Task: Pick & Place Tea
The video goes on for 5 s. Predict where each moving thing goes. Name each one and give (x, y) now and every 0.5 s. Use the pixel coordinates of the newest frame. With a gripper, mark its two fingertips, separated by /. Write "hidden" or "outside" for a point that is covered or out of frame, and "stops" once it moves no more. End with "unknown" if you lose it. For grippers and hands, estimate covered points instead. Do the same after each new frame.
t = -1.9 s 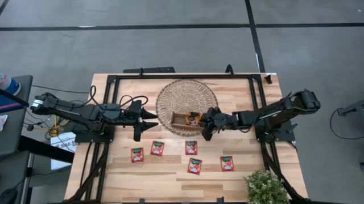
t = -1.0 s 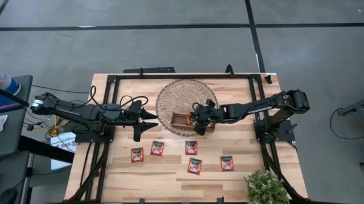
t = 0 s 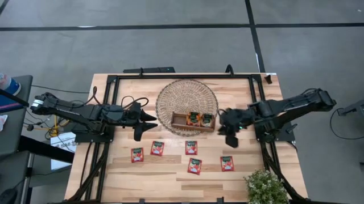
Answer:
red tea bag: (227, 164) (227, 164) (227, 164) (227, 162) hidden hidden hidden (182, 116) (176, 116) (173, 117) (172, 118)
robot's left gripper: (157, 119)/(158, 125) (157, 120)/(157, 125) (156, 120)/(157, 125) (156, 120)/(157, 125) (156, 120)/(157, 125) (156, 120)/(157, 125) (159, 116)/(159, 121) (164, 115)/(164, 118) (166, 108)/(168, 110) (167, 109)/(169, 112) (171, 112)/(173, 115)
robot's right gripper: (217, 134)/(217, 132) (229, 153)/(229, 151) (230, 158)/(228, 151) (229, 160)/(227, 152) (228, 157)/(228, 154) (226, 148)/(226, 148) (214, 135)/(214, 135) (189, 109)/(189, 109) (176, 113)/(176, 113) stops

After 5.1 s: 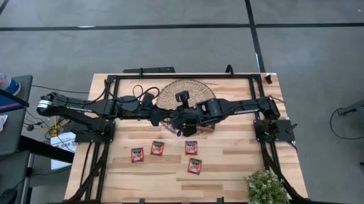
red tea bag: (172, 118) (172, 118) (172, 118) (174, 117) (180, 115) stops
robot's left gripper: (171, 112)/(173, 114) (173, 112)/(173, 112) (173, 111)/(173, 111) (171, 108)/(171, 108) (178, 111)/(178, 111) stops
robot's right gripper: (176, 111)/(176, 111) (176, 112)/(176, 112) (176, 111)/(176, 111) (179, 113)/(178, 109) (205, 123)/(205, 115) (224, 124)/(226, 118) (232, 118)/(235, 113) (230, 119)/(233, 114) (229, 119)/(232, 115) stops

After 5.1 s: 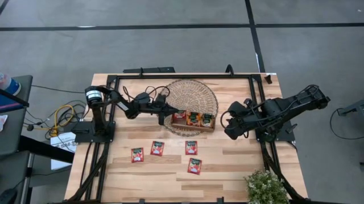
robot's left gripper: (179, 111)/(179, 111) (180, 110)/(180, 110) (180, 111)/(180, 111) (180, 109)/(180, 112) (178, 123)/(176, 125) (181, 138)/(181, 141) (158, 140)/(159, 143) (158, 141)/(158, 144) (157, 142)/(157, 145) (158, 144)/(158, 144) (159, 142)/(159, 142)
robot's right gripper: (227, 120)/(230, 116) (225, 121)/(228, 116) (225, 121)/(228, 116) (225, 121)/(228, 116) (225, 121)/(228, 116) (228, 120)/(230, 115) (226, 128)/(227, 122) (222, 128)/(223, 123) stops

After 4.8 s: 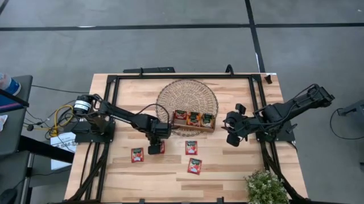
red tea bag: (159, 147) (165, 142) (174, 129) (180, 120) hidden hidden hidden hidden hidden hidden hidden
robot's left gripper: (158, 143)/(158, 143) (159, 139)/(159, 139) (172, 120)/(172, 120) (179, 112)/(179, 112) (180, 112)/(180, 112) (178, 113)/(178, 113) (180, 114)/(180, 114) (180, 114)/(180, 114) (180, 114)/(180, 114) (181, 113)/(180, 115) (176, 104)/(176, 108)

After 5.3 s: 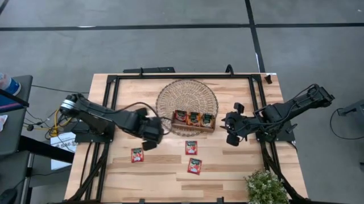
red tea bag: (137, 155) (137, 155) (137, 155) (137, 155) (138, 155) (139, 153) (149, 139) (172, 124) (180, 118) stops
robot's left gripper: (152, 126)/(153, 131) (143, 135)/(144, 140) (139, 143)/(139, 148) (138, 147)/(138, 152) (139, 148)/(140, 152) (139, 149)/(139, 150) (140, 139)/(140, 139) (171, 117)/(171, 117) (181, 111)/(181, 111) (184, 115)/(184, 115) (183, 114)/(183, 114)

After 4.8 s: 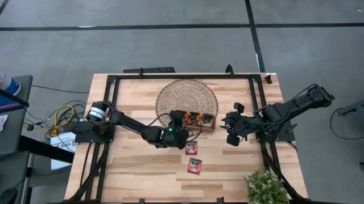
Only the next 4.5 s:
robot's left gripper: (184, 114)/(184, 114) (182, 113)/(182, 113) (184, 116)/(184, 116) (183, 115)/(183, 115) (182, 113)/(182, 114) (181, 111)/(181, 113) (179, 109)/(180, 111) (183, 137)/(183, 139) (165, 149)/(165, 151) (149, 146)/(150, 147)
robot's right gripper: (220, 127)/(221, 121) (220, 127)/(221, 121) (220, 127)/(221, 121) (220, 127)/(221, 121) (220, 127)/(221, 121) (220, 127)/(221, 121) (220, 127)/(221, 121) (220, 127)/(221, 122) (211, 140)/(210, 135) (197, 155)/(196, 149)

